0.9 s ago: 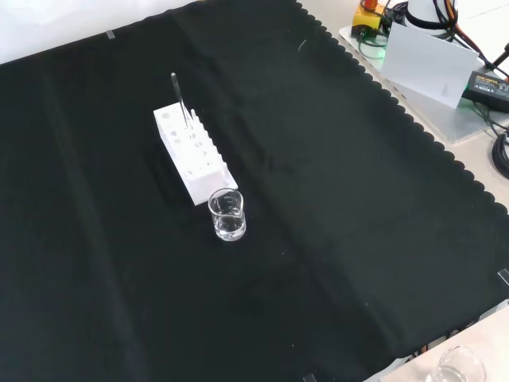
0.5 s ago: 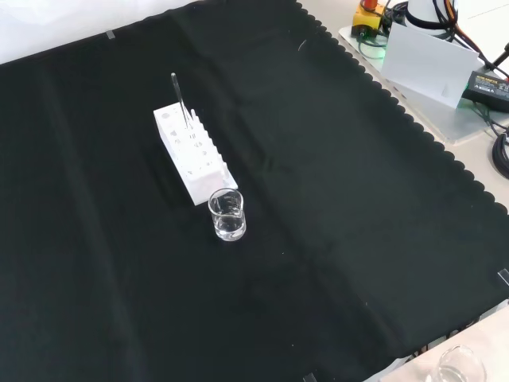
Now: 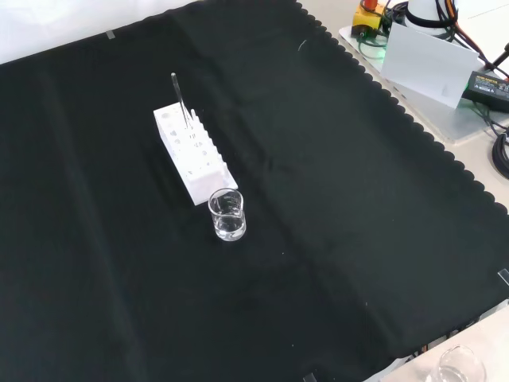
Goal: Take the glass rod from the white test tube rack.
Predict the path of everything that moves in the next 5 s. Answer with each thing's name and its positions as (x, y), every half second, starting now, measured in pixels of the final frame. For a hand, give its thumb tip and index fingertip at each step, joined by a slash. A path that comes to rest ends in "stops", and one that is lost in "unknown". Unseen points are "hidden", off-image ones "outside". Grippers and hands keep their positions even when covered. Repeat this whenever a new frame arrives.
white and black robot hand: outside outside outside outside outside outside outside (140, 17)/(190, 32) (140, 31)/(188, 43) (140, 48)/(187, 56) (145, 63)/(188, 69)

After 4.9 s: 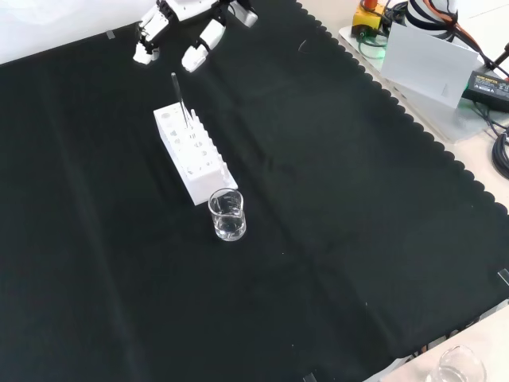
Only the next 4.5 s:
glass rod: (184, 115) (184, 115) (184, 115) (184, 115) (184, 115) (185, 114) (186, 100) (187, 81) (188, 63) (189, 48)
white and black robot hand: (143, 60)/(188, 68) (154, 72)/(189, 77) (161, 83)/(189, 84) (164, 89)/(185, 88) (167, 91)/(181, 89) (172, 89)/(184, 88) (173, 71)/(186, 72) outside outside outside

